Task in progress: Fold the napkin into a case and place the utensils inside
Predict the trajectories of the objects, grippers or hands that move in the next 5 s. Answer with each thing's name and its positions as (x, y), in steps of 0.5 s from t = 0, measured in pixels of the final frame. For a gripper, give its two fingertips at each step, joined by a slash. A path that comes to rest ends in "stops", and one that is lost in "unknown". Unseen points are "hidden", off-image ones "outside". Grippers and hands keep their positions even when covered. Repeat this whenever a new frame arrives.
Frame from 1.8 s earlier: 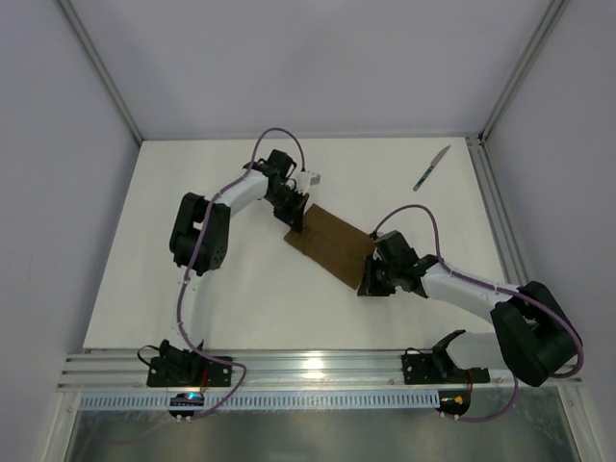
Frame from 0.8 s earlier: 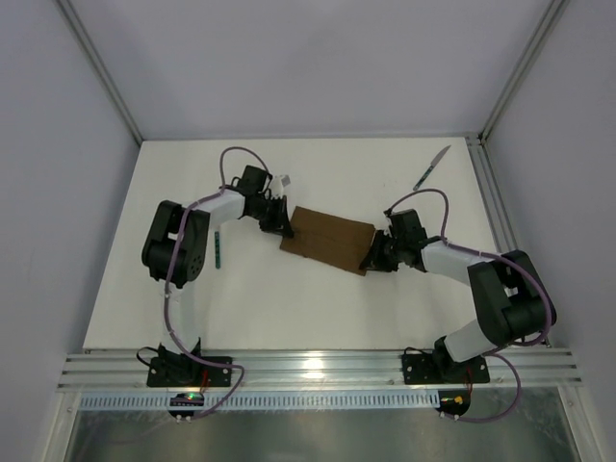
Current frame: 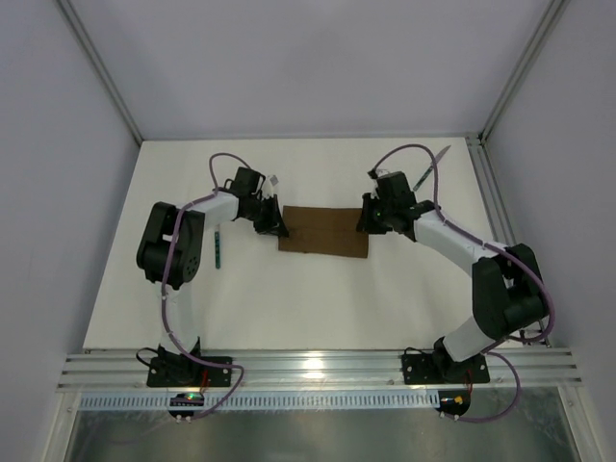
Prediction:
robot's left gripper: (288, 235)/(288, 235) (286, 235)/(288, 234) (282, 219)/(291, 218) (286, 224)/(290, 226) (287, 224)/(290, 227) (287, 232)/(287, 232) (290, 228)/(290, 228) (288, 226)/(288, 226) (289, 226)/(289, 226) (289, 225)/(289, 225) (281, 212)/(288, 215)
robot's right gripper: (358, 229)/(361, 229) (330, 246)/(330, 246) (329, 245)/(329, 245) (329, 245)/(329, 245) (329, 245)/(329, 245) (329, 245)/(329, 245) (329, 245)/(329, 245) (331, 244)/(331, 244) (292, 235)/(292, 235) (291, 243)/(291, 243) (292, 243)/(292, 243)

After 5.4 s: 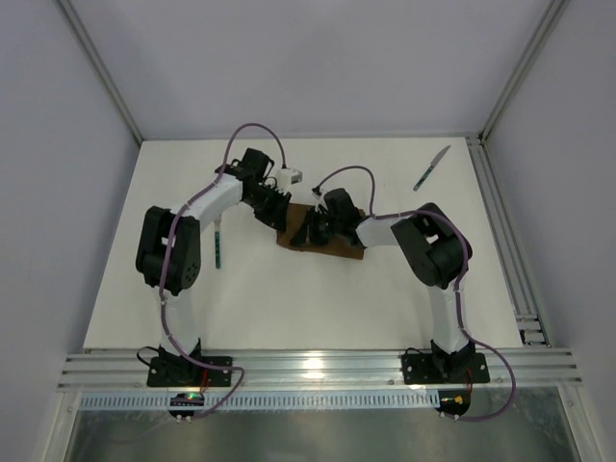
brown cloth napkin: (321, 231) (322, 231) (322, 231) (323, 230) (324, 229) (324, 229) (325, 235) (325, 241) (325, 247) (322, 253) (320, 258)
robot's left gripper: (285, 230)/(286, 231) (283, 241)/(283, 242) (283, 240)/(283, 241) (283, 239)/(284, 239) (284, 237)/(284, 238) (284, 237)/(284, 237) (284, 237)/(284, 237) (288, 237)/(288, 237) (291, 238)/(291, 238) stops
robot's right gripper: (292, 243)/(292, 243) (291, 243)/(291, 243) (330, 203)/(340, 202) (353, 142)/(384, 132) (327, 204)/(345, 200) (328, 211)/(342, 209) (325, 220)/(331, 220) (329, 228)/(331, 227) (330, 232)/(331, 231) (326, 245)/(327, 244) (321, 263)/(322, 262)

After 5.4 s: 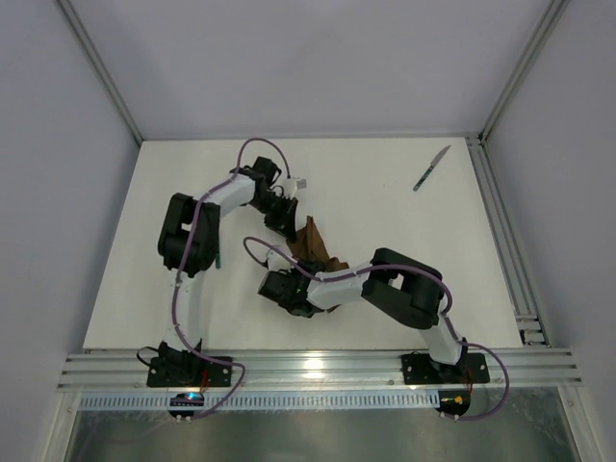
robot's left gripper: (295, 240)/(296, 240) (288, 223)/(295, 225) (310, 215)/(322, 222) (309, 231)/(313, 234) (301, 245)/(302, 245) (301, 246)/(301, 246) stops
robot's right gripper: (322, 264)/(323, 263) (323, 265)/(323, 264) (323, 265)/(324, 263) (323, 264)/(324, 263) (326, 263)/(327, 262) (325, 264)/(333, 257) (328, 271)/(342, 260) (347, 284)/(375, 277) (350, 290)/(358, 288) (351, 272)/(376, 269) (346, 255)/(362, 257)

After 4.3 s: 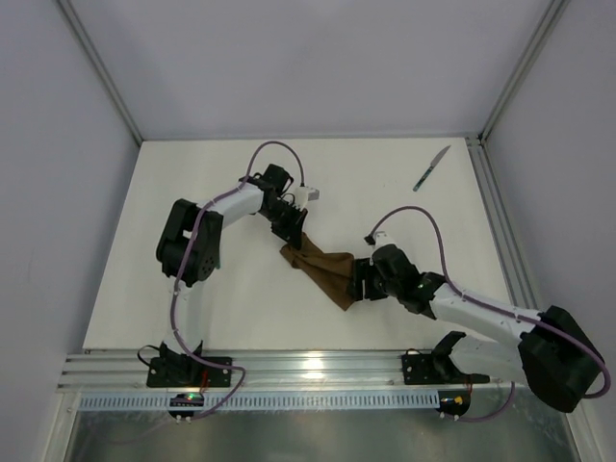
brown cloth napkin: (322, 269) (325, 272) (325, 272) (325, 273) (323, 275) (321, 278) (319, 280) stops
robot's left gripper: (300, 248)/(300, 249) (299, 250)/(299, 251) (299, 251)/(299, 251) (299, 251)/(300, 251) (299, 252)/(300, 253) (299, 254)/(299, 254) (297, 256)/(297, 256) (297, 256)/(297, 256) (292, 255)/(295, 257) (290, 263)/(290, 263) (290, 263)/(290, 264)
robot's right gripper: (348, 289)/(367, 285) (350, 253)/(371, 255) (346, 253)/(348, 253) (335, 267)/(335, 267) (337, 292)/(337, 292) (339, 292)/(348, 289) (333, 271)/(341, 269) (338, 299)/(346, 298) (338, 297)/(341, 297) (341, 285)/(348, 284) (302, 272)/(315, 260)

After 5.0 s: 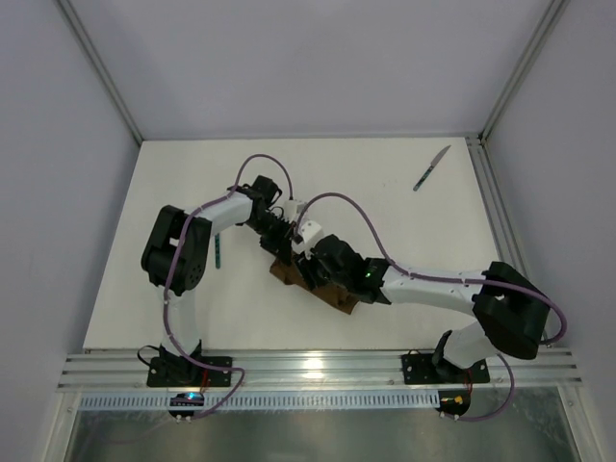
brown cloth napkin: (317, 281) (317, 281) (317, 281) (316, 280) (317, 267) (316, 265) (316, 264) (317, 264) (318, 266) stops
robot's left gripper: (290, 263)/(291, 264) (290, 263)/(291, 264) (290, 263)/(291, 264) (291, 250)/(296, 253) (270, 222)/(277, 226) (281, 231)/(291, 241) (280, 242)/(290, 251) (280, 248)/(292, 258) (287, 242)/(293, 247) (284, 244)/(293, 252) (291, 249)/(291, 249)
robot's right gripper: (299, 272)/(311, 260) (287, 274)/(295, 264) (288, 274)/(292, 269) (293, 267)/(293, 267) (299, 249)/(299, 249) stops

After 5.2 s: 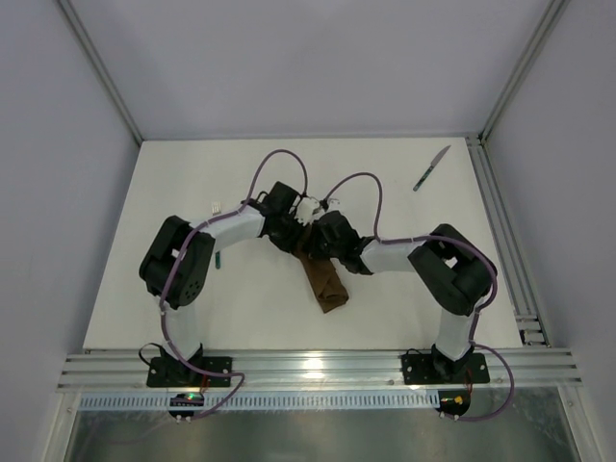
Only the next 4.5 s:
brown cloth napkin: (321, 270) (316, 277) (313, 280) (312, 279) (311, 279) (311, 279) (309, 284) (306, 295) (299, 307) (299, 308)
robot's left gripper: (294, 250)/(294, 250) (293, 251)/(293, 251) (287, 248)/(298, 253) (293, 261)/(306, 270) (294, 278)/(304, 283) (302, 285)/(302, 285) (298, 280)/(298, 280) (293, 297)/(293, 297) (289, 302)/(289, 302) (289, 302)/(289, 302)
robot's right gripper: (303, 249)/(305, 249) (303, 256)/(304, 256) (306, 257)/(307, 257) (310, 257)/(311, 258) (310, 257)/(311, 257) (310, 256)/(312, 257) (331, 245)/(344, 250) (367, 240)/(379, 243) (338, 276)/(351, 277) (327, 283)/(335, 283)

